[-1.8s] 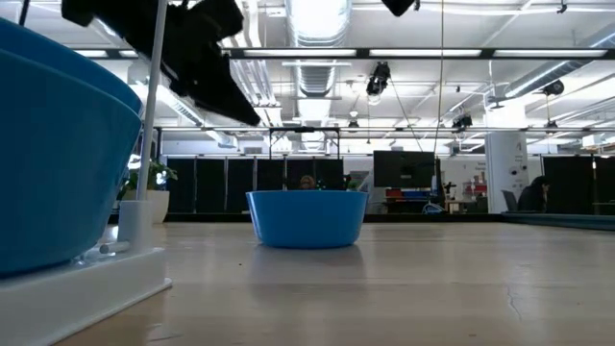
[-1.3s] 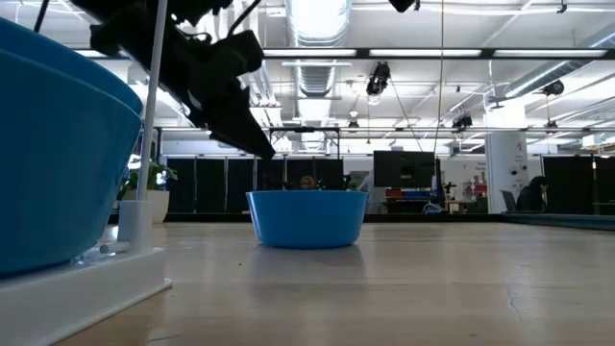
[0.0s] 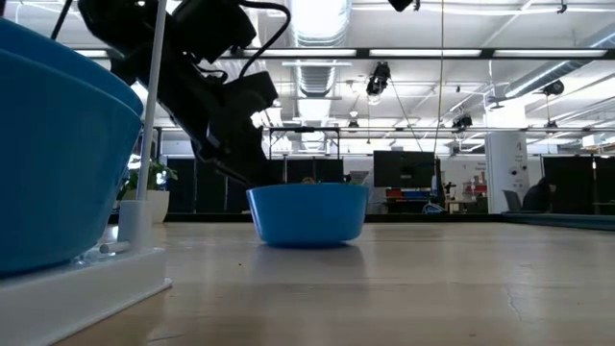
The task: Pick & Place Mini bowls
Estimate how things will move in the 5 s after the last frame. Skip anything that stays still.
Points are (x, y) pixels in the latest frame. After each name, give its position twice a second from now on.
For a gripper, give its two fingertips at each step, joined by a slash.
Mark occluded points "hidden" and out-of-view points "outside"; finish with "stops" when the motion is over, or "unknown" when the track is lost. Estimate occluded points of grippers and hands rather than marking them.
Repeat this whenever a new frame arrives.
blue plastic bowl: (307, 214) (313, 210) (318, 216) (317, 213) (311, 210) (291, 188) (220, 137) (97, 71) (35, 27) (35, 30) (44, 42)
left gripper: (277, 200)/(263, 200) (281, 198)/(268, 199) (286, 202)/(273, 202) (279, 205)/(265, 206) (271, 205)/(257, 208) (249, 190)/(238, 195) (184, 132)/(174, 137) (75, 63)/(66, 68) (24, 53)/(18, 60) (31, 54)/(24, 60) (49, 57)/(42, 64)

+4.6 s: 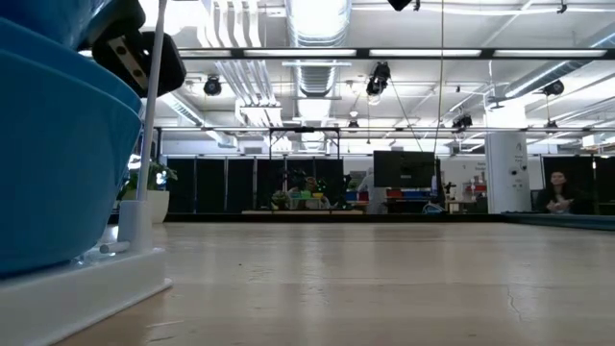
blue plastic bowl: (37, 31) (46, 44) (56, 65) (56, 69) (56, 69) (56, 69) (55, 87) (53, 113) stops
left gripper: (34, 54)/(27, 61) (53, 58)/(46, 65) (69, 60)/(60, 69) (75, 50)/(48, 69) (72, 14)/(43, 34) (66, 20)/(46, 34) (62, 33)/(50, 41) (117, 36)/(110, 41) (202, 27)/(198, 30) (206, 39)/(202, 43) (204, 27)/(200, 30)
right gripper: (397, 10)/(401, 11) (397, 10)/(401, 11) (397, 10)/(401, 11) (397, 10)/(401, 11) (397, 10)/(401, 11) (397, 10)/(401, 11) (397, 10)/(401, 11) (397, 11)/(401, 12) outside (611, 98)/(613, 96) outside

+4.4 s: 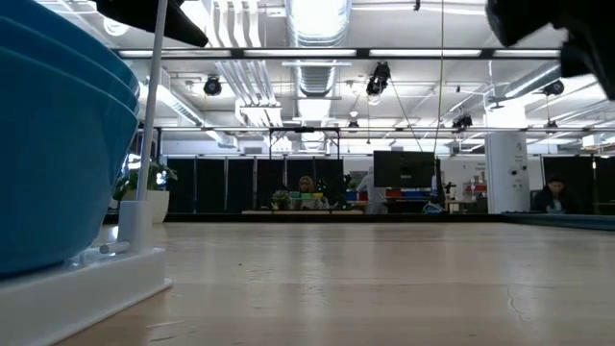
left gripper: (207, 41)/(203, 45) (204, 29)/(200, 33) (201, 18)/(198, 20) (199, 6)/(195, 8) (198, 4)/(194, 6) (197, 3)/(193, 5) outside outside outside outside outside

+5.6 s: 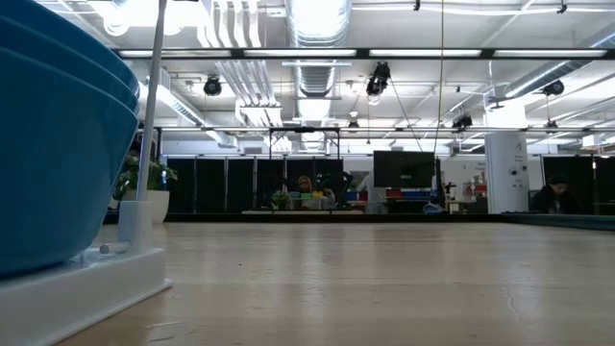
purple plastic bowl: hidden hidden (547, 219) (449, 218) (401, 217) (401, 217) (401, 217) (390, 217) (376, 217) (356, 217) (336, 217)
right gripper: outside outside (516, 208)/(523, 209) (393, 195)/(399, 197) (350, 176)/(355, 178) (398, 164)/(403, 166) (468, 191)/(474, 192) (453, 196)/(458, 197) (429, 195)/(434, 196) (405, 195)/(411, 197) (381, 195)/(388, 199)

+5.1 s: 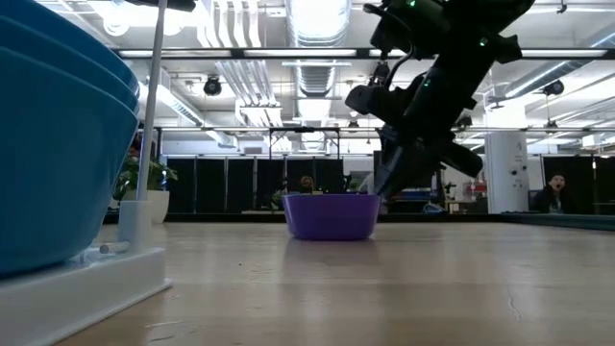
purple plastic bowl: (332, 217) (332, 217) (312, 217) (293, 217) stops
left gripper: (194, 8)/(190, 11) (193, 9)/(189, 12) (192, 11)/(188, 13) (195, 18)/(191, 22) (204, 32)/(200, 39) (221, 60)/(214, 70) (236, 105)/(224, 113) (246, 148)/(229, 154) (254, 184)/(232, 188) (260, 200)/(234, 198) (259, 208)/(237, 207)
right gripper: (376, 195)/(383, 199) (382, 202)/(389, 206) (365, 209)/(373, 213) (340, 183)/(348, 188) (336, 146)/(343, 153) (336, 131)/(344, 140) (337, 123)/(345, 133) (338, 105)/(346, 115) (338, 98)/(346, 108) stops

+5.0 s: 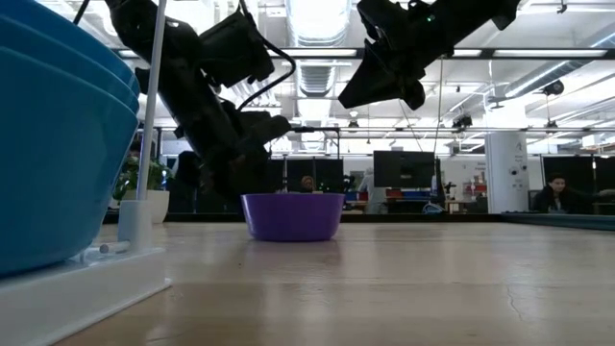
purple plastic bowl: (293, 217) (283, 215) (283, 192) (243, 148) (208, 106) (171, 95) (114, 60) (57, 24) hidden hidden hidden
left gripper: (259, 208)/(237, 207) (248, 206)/(236, 208) (247, 185)/(236, 187) (209, 140)/(199, 143) (174, 101)/(164, 104) (139, 90)/(129, 93) (91, 63)/(81, 67) (43, 36)/(34, 42) (27, 41)/(16, 47) outside outside

